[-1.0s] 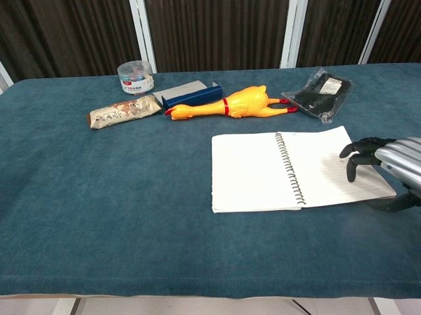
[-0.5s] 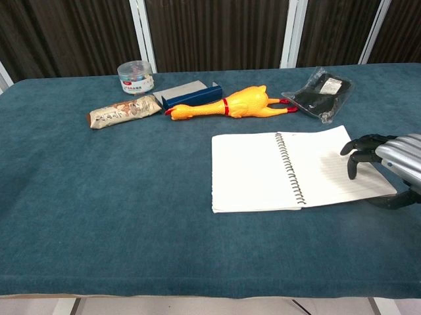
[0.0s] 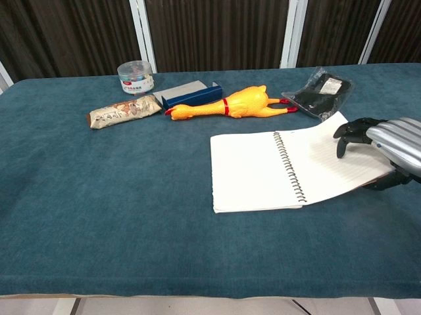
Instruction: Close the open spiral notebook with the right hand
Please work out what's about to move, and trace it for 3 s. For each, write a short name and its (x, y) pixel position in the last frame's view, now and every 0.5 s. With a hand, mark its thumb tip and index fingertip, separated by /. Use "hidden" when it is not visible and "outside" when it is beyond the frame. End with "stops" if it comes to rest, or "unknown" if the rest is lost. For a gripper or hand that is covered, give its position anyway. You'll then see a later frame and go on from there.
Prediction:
spiral notebook with tan cover: (293, 165) (286, 157) (265, 159) (257, 168) (255, 172) stops
right robot hand: (355, 182)/(340, 156) (342, 166)/(309, 117) (304, 160)/(273, 98) (270, 169)/(243, 112) (257, 177)/(232, 131) (265, 165)/(243, 123) (284, 153)/(262, 97)

